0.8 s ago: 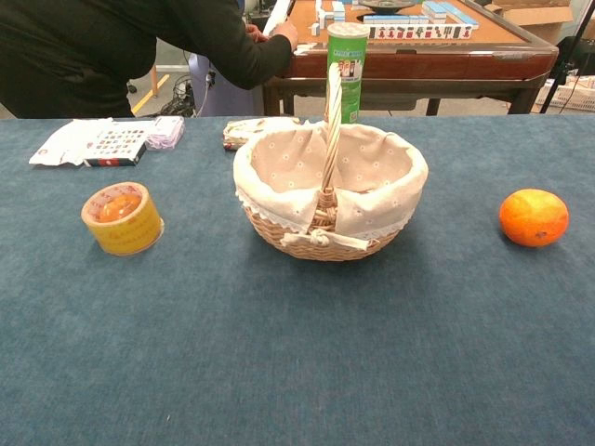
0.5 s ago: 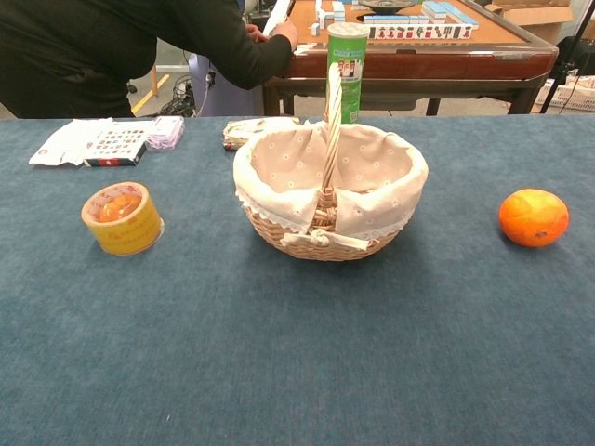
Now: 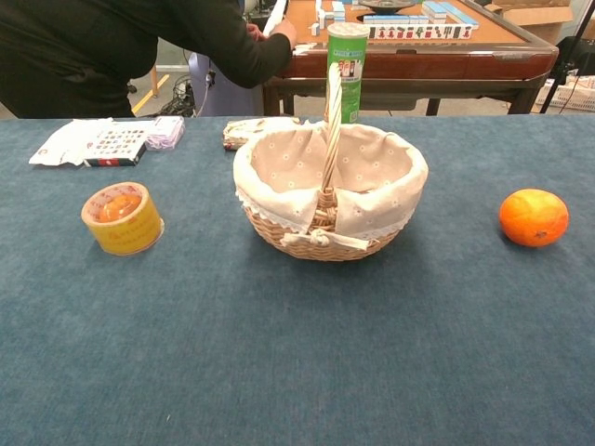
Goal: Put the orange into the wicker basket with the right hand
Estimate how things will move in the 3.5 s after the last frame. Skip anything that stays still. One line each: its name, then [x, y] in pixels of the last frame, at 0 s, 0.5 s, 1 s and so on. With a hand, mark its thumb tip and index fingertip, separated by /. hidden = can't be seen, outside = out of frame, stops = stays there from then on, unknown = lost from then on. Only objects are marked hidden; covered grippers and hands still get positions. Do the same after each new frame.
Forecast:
orange: [534, 217] [534, 217] [534, 217] [509, 193] [439, 129] [382, 143] [361, 190] [361, 191]
right robot hand: outside outside [546, 240]/[493, 165] [509, 222]/[471, 169] [436, 159]/[404, 112] [392, 145]/[353, 81] [418, 151]/[371, 63] [469, 133]/[420, 35]

